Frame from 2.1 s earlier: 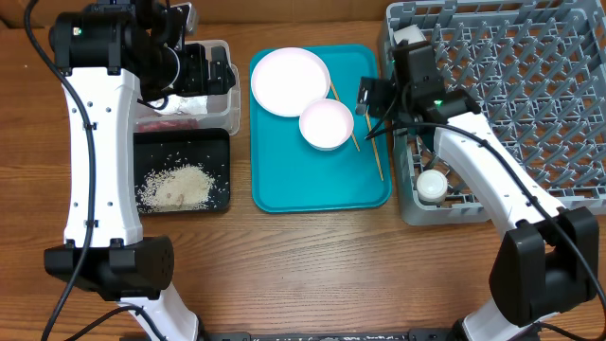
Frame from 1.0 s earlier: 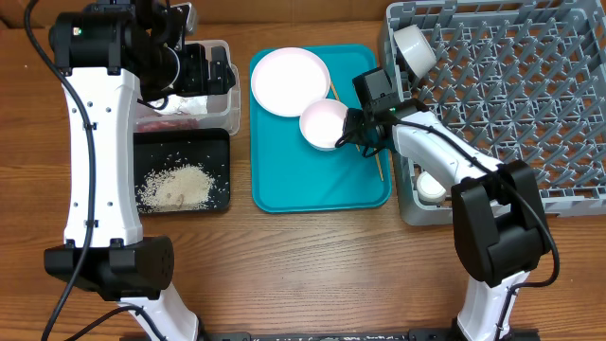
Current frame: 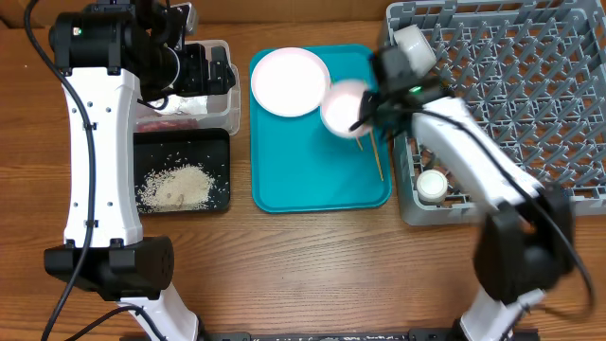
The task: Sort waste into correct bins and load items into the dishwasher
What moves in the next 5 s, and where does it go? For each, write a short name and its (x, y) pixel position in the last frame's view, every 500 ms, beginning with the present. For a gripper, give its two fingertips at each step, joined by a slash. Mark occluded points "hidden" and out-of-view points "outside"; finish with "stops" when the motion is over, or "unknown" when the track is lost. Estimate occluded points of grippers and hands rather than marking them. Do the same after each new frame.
small pink bowl: (347, 108) (454, 49) (475, 67) (465, 79) (459, 83) (453, 91) (445, 99) hidden hidden hidden (429, 121)
robot's right gripper: (381, 111)/(381, 111) (502, 66)/(502, 66) (503, 76)/(503, 76) (485, 80)/(486, 80) (483, 82)/(484, 81) (471, 90)/(471, 90) (446, 105)/(463, 92) (426, 91)/(470, 71) (337, 105)/(381, 80) (317, 87)/(358, 102) (312, 84)/(337, 101)

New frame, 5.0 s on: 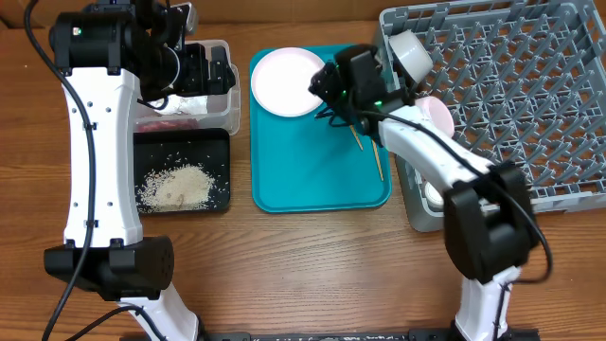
pink plate: (291, 82) (291, 82) (292, 94) (297, 96) (364, 57) (467, 24) (482, 44) (472, 65) (469, 74) (470, 71) (472, 67)
robot's right gripper: (312, 84)/(337, 101) (312, 99)/(328, 111) (325, 116)/(325, 116) (329, 102)/(329, 102) (408, 49)/(408, 49) outside (540, 20)/(540, 20) (515, 40)/(518, 39) (495, 40)/(539, 28) (372, 41)/(418, 27) (330, 106)/(359, 98)

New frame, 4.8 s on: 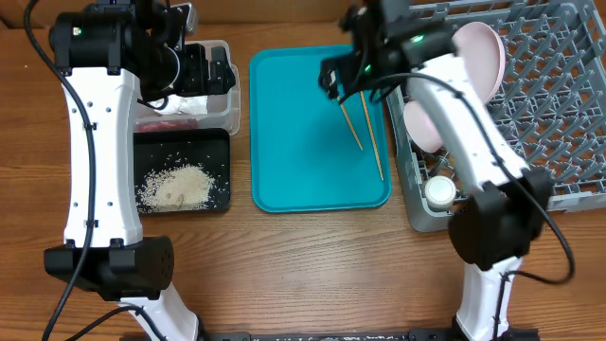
wooden chopstick: (342, 107) (342, 107) (342, 107) (354, 115) (377, 69) (448, 56) (476, 102) (461, 152) stops
robot's right gripper: (320, 93)/(361, 79) (342, 119)/(361, 114) (351, 130)/(359, 128) (364, 144)/(364, 144) (370, 95)/(370, 95) (481, 114)/(482, 114) (501, 151)/(501, 151) (481, 151)/(515, 150) (396, 101)/(424, 95) (357, 138)/(382, 128) (359, 140)/(378, 131)

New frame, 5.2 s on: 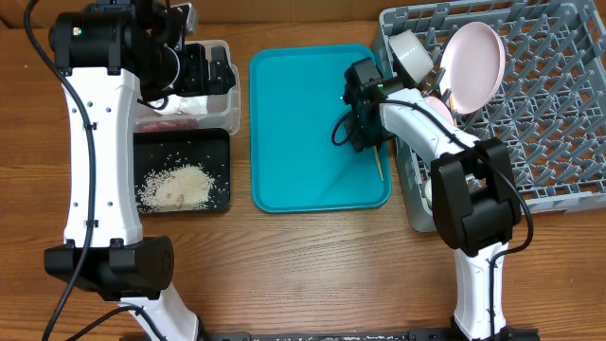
wooden chopstick: (371, 134) (387, 102) (403, 70) (457, 87) (485, 131) (468, 149) (463, 153) stops
robot's right gripper: (359, 144)/(377, 135) (362, 147)/(363, 147) (370, 111)/(370, 111) (511, 98)/(511, 98) (485, 145)/(492, 145) (475, 129)/(500, 128) (471, 75)/(526, 79) (468, 85)/(522, 77) (522, 98)/outside (453, 153)/(513, 135) (432, 192)/(483, 182)

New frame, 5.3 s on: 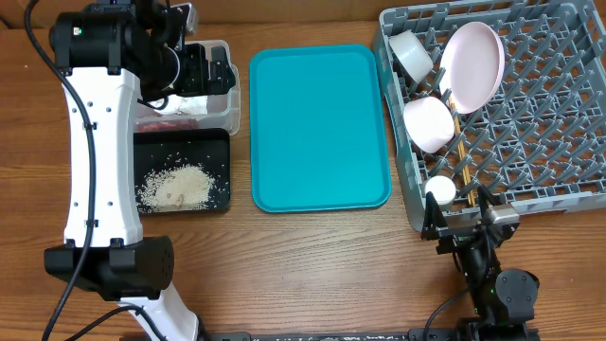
robot's left gripper: (185, 89)/(234, 81) (185, 89)/(234, 81) (185, 89)/(234, 81) (186, 38)/(236, 36) (177, 80)/(233, 94) (180, 161)/(233, 173) (170, 186)/(223, 192) (172, 199)/(223, 203) stops

